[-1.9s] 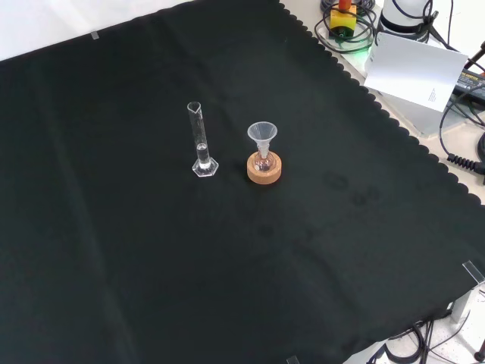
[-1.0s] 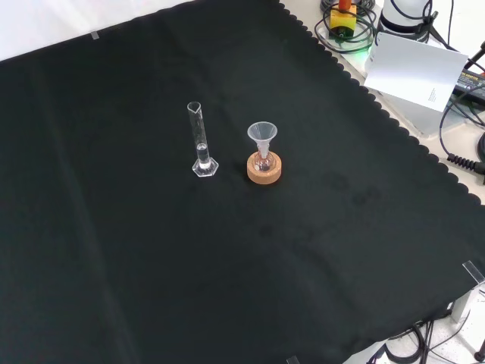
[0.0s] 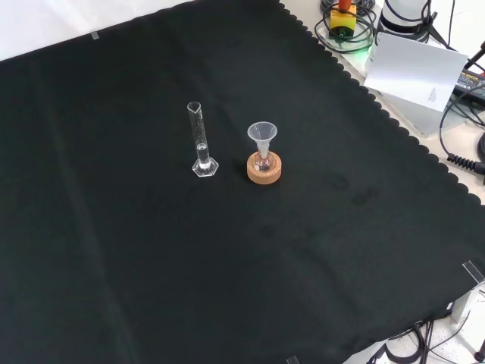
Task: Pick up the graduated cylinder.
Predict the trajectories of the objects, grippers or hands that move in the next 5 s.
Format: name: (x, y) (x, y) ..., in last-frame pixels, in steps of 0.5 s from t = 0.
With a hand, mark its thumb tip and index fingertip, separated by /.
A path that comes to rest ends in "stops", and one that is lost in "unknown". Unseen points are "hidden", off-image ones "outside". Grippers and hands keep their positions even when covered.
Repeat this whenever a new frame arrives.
five-fingered robot hand: outside outside (202, 37)/(153, 24) (202, 57)/(151, 47) (208, 77)/(156, 70) (215, 93)/(163, 87) (218, 108)/(167, 105) (220, 117)/(169, 115) (221, 123)/(170, 123) (223, 130)/(171, 131) (221, 134)/(172, 137)

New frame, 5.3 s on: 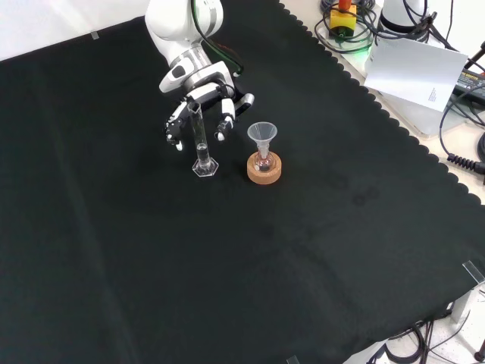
glass graduated cylinder: (201, 143) (201, 143) (201, 143) (201, 143) (201, 143) (201, 143) (201, 143) (201, 143) (202, 139) (203, 131) (201, 120)
five-fingered robot hand: (220, 137)/(173, 141) (220, 140)/(176, 145) (219, 141)/(176, 145) (218, 141)/(177, 146) (216, 137)/(178, 142) (215, 136)/(179, 140) (213, 139)/(179, 142) (210, 141)/(180, 143) (211, 140)/(185, 141) (213, 135)/(190, 132) (212, 125)/(188, 120)

